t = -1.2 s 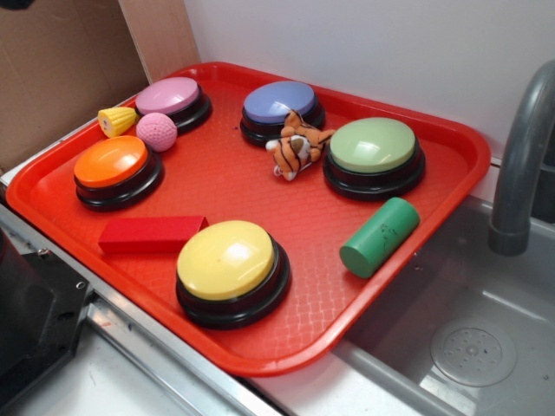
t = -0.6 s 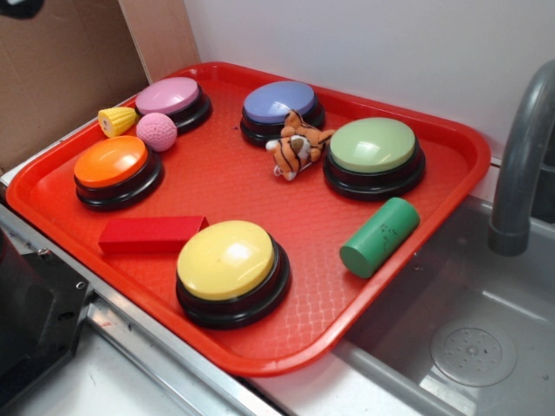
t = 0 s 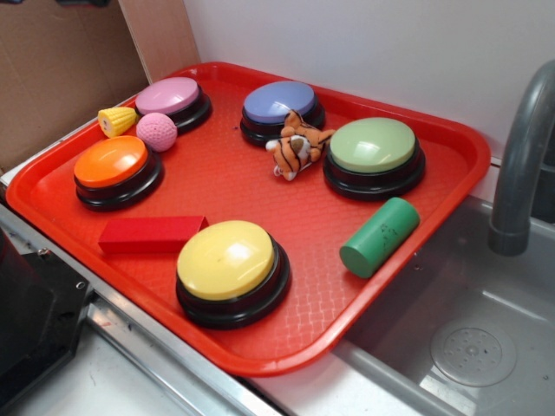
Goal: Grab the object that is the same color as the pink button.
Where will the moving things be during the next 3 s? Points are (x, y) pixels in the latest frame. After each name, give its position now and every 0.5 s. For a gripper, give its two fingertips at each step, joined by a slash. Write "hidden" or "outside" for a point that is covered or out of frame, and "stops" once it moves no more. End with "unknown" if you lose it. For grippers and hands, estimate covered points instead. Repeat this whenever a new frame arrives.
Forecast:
pink dimpled ball: (157, 132) (157, 132) (157, 132) (164, 133) (172, 133) (171, 106) (170, 79)
robot's right gripper: (22, 10)/(90, 13) (49, 43)/(116, 37) (92, 104)/(151, 96) (120, 139)/(175, 132) (141, 148)/(189, 142) (151, 148)/(186, 143) (146, 97)/(184, 99)

